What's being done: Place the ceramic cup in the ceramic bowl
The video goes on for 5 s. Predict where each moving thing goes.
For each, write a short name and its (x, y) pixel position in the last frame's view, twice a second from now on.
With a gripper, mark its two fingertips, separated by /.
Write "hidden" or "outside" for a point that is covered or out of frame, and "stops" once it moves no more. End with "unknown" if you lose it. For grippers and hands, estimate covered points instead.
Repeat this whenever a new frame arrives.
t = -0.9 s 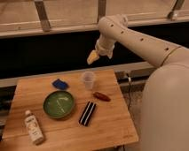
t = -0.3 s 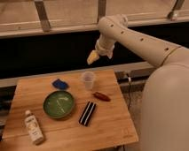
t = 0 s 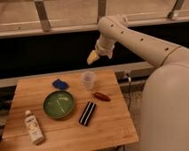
translucent plastic cup: (88, 80) (88, 80) (88, 80) (88, 80) (88, 80) (89, 81) (88, 81) (84, 82) (83, 77) (75, 81) (63, 86)
robot's right gripper: (89, 64)/(107, 59) (89, 64)/(107, 59) (89, 66)/(105, 60) (88, 72)/(104, 66) (90, 77)/(105, 72) (90, 81)/(105, 77) (86, 81)/(95, 79) (87, 78)/(88, 78) (88, 74)/(89, 74) (83, 77)/(84, 77) (68, 82)/(68, 82)

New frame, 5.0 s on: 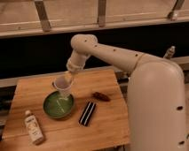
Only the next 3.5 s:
translucent plastic cup: (63, 86) (54, 97) (58, 97) (59, 97) (59, 98) (60, 98) stops
robot's right gripper: (68, 82)/(68, 82) (58, 92)/(59, 91) (61, 92)/(62, 91) (63, 92)/(64, 91) (61, 95)/(66, 91) (58, 97)/(69, 88) (60, 94)/(72, 86) (71, 83)/(84, 74)

